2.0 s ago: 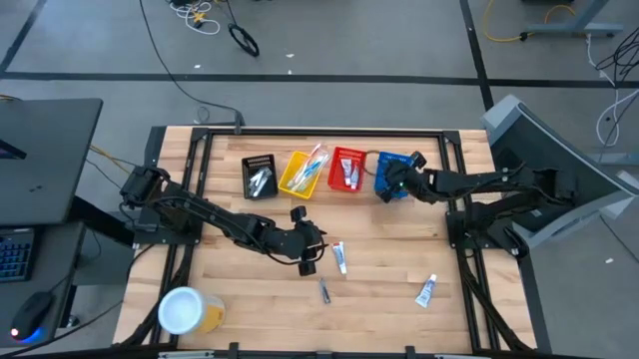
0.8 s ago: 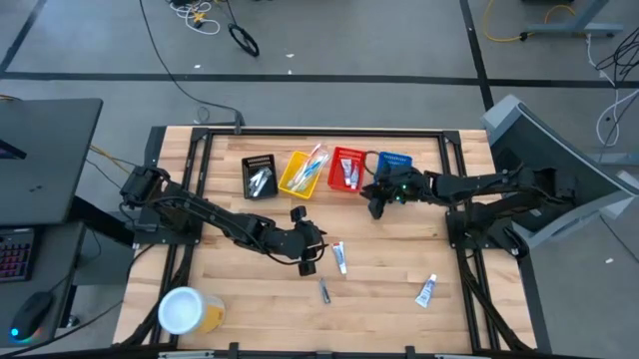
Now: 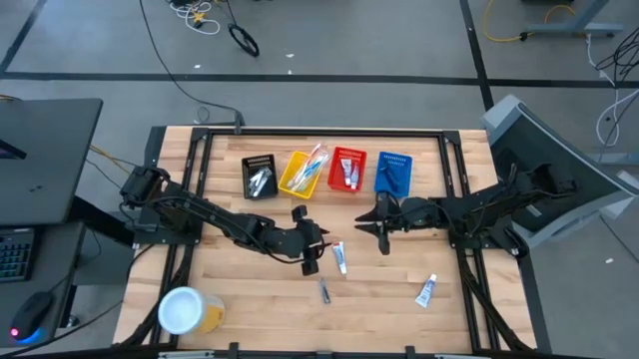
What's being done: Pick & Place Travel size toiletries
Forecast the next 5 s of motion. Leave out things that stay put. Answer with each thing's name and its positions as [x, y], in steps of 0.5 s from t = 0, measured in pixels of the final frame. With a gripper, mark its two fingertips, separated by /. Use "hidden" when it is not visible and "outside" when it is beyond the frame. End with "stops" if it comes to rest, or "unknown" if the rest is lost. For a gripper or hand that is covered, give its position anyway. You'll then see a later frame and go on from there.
robot's left gripper: [328, 233]/[330, 242] [331, 264]/[328, 274] [325, 284]/[318, 295] [328, 285]/[320, 295] [326, 284]/[324, 287] [314, 262]/[313, 263] [271, 204]/[271, 206] [261, 179]/[262, 180] [259, 176]/[261, 177] [255, 173]/[262, 178] [290, 192]/[294, 200]
robot's right gripper: [355, 226]/[355, 220] [354, 226]/[355, 219] [352, 225]/[353, 219] [351, 231]/[353, 225] [351, 232]/[352, 226] [351, 232]/[352, 226] [350, 232]/[351, 226] [350, 232]/[351, 226] [350, 232]/[351, 226] [350, 237]/[351, 231] [350, 246]/[349, 239]

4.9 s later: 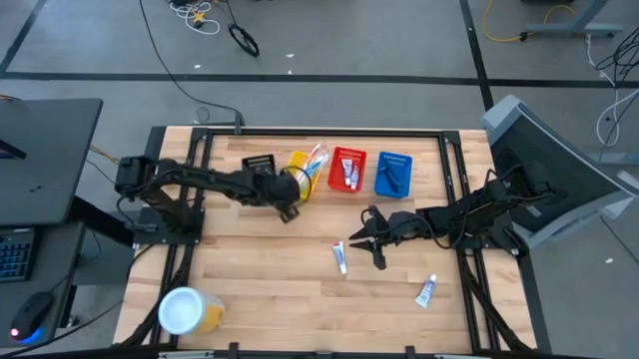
robot's left gripper: [283, 188]/[288, 196] [321, 226]/[321, 236] [328, 236]/[329, 245] [327, 239]/[328, 248] [327, 239]/[328, 248] [328, 244]/[327, 253] [329, 241]/[327, 251] [328, 241]/[327, 250] [327, 237]/[326, 246] [330, 237]/[328, 245] [332, 238]/[329, 246]
robot's right gripper: [350, 245]/[349, 239] [349, 248]/[349, 242] [346, 258]/[345, 251] [345, 265]/[345, 258] [345, 264]/[347, 258] [345, 266]/[348, 262] [339, 254]/[342, 250] [336, 244]/[340, 241] [338, 247]/[341, 243] [338, 248]/[342, 245] [334, 250]/[337, 247]

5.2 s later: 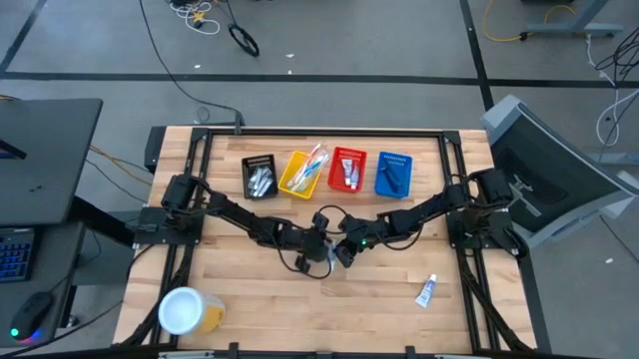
small toothpaste tube: [332, 255] [330, 255] [347, 206] [349, 175] [346, 173] [343, 171] stops
robot's left gripper: [332, 241]/[329, 247] [328, 246]/[328, 246] [341, 201]/[341, 202] [343, 169]/[343, 169] [338, 159]/[340, 167] [327, 163]/[329, 173] [304, 151]/[307, 159] [305, 145]/[307, 152] stops
robot's right gripper: [334, 250]/[337, 246] [342, 252]/[344, 247] [375, 247]/[378, 242] [379, 258]/[381, 253] [377, 256]/[379, 251] [404, 274]/[408, 270] [430, 279]/[436, 277] [432, 286]/[439, 286] [432, 284]/[439, 284] [428, 280]/[435, 282] [427, 279]/[434, 281]

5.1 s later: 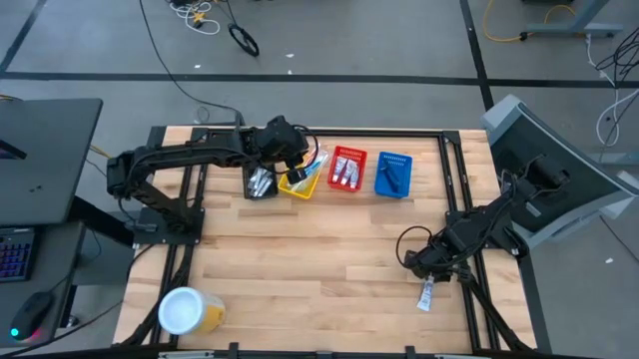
small toothpaste tube: [426, 294] [426, 296] [400, 243] [374, 189] [357, 169] [347, 171] stops
robot's left gripper: [304, 144]/[307, 150] [304, 144]/[307, 151] [303, 145]/[305, 151] [296, 159]/[298, 165] [308, 166]/[310, 172] [300, 168]/[304, 174] [260, 152]/[263, 159] [241, 166]/[243, 173] [242, 177]/[244, 183] stops
robot's right gripper: [427, 279]/[434, 281] [427, 280]/[431, 281] [400, 252]/[404, 252] [372, 179]/[375, 178] [356, 157]/[359, 156] [345, 159]/[350, 154] [362, 160]/[365, 154] [402, 184]/[402, 183] [415, 187]/[415, 187] [407, 189]/[407, 189] [404, 191]/[404, 191]

